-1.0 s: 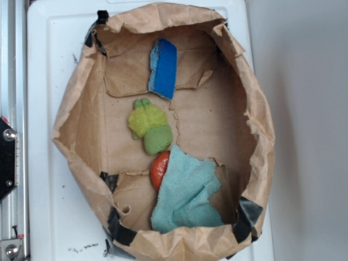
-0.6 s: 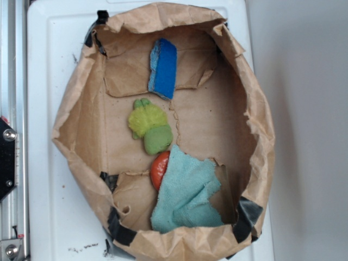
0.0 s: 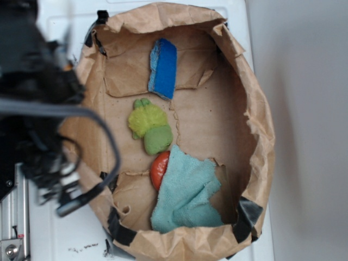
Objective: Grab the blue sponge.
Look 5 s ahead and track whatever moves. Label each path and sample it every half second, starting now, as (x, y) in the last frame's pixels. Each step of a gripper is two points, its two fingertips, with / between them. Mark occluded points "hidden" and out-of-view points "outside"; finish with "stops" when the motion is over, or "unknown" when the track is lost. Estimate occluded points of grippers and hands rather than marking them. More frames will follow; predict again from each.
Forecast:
black robot gripper: (59, 175)/(33, 133) (135, 142)/(109, 105) (172, 122)/(142, 91) (183, 105)/(148, 84) (221, 78)/(184, 67) (222, 78)/(185, 67) (222, 78)/(185, 67) (193, 71)/(158, 61) (180, 66)/(146, 57) (185, 65)/(153, 59) (172, 73)/(150, 69)

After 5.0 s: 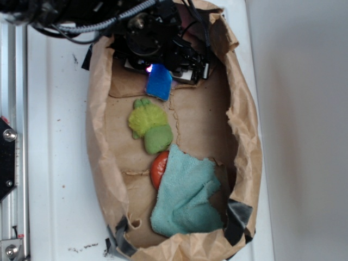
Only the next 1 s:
blue sponge: (160, 71) (145, 78) (126, 80)
black robot gripper: (172, 73)/(150, 69) (154, 77)/(136, 69) (132, 79)/(117, 65)

